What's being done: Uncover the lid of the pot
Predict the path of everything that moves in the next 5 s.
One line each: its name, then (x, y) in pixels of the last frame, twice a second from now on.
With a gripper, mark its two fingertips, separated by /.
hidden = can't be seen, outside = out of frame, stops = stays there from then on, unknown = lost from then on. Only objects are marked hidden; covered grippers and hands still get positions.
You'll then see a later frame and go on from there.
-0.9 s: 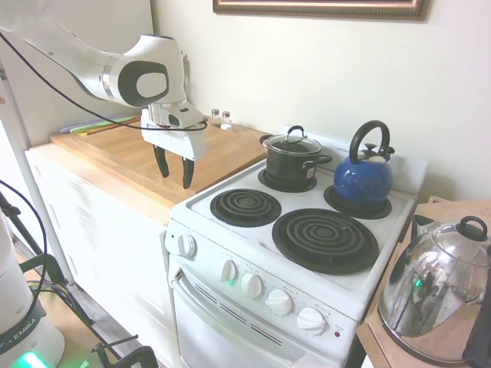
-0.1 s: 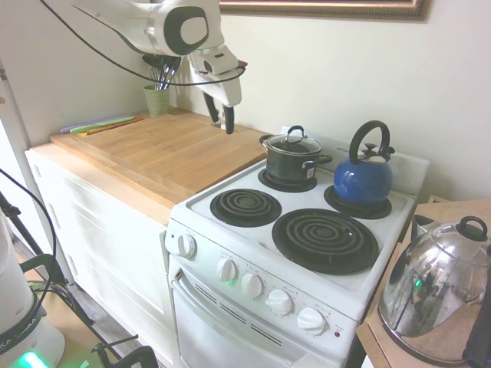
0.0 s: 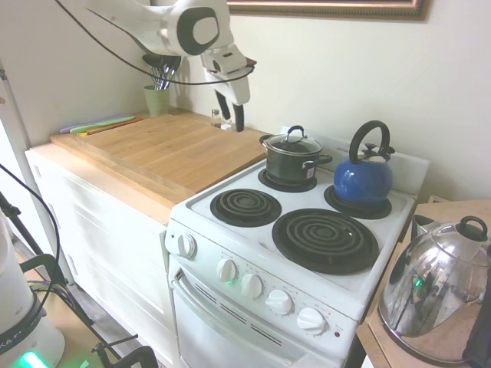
glass lid with black handle: (294, 143) (294, 143) (294, 143) (293, 142) (292, 141) (275, 129) (246, 109) (218, 89) (196, 101) (178, 128) (173, 143)
gripper: (241, 129)/(229, 118) (278, 131)/(270, 120) (294, 135)/(287, 123) (293, 132)/(289, 123) (292, 131)/(290, 127) (293, 128)/(293, 128) (296, 101)/(296, 101) (229, 66)/(229, 66) (180, 91)/(180, 91) (173, 115)/(173, 115) (172, 129)/(172, 129)

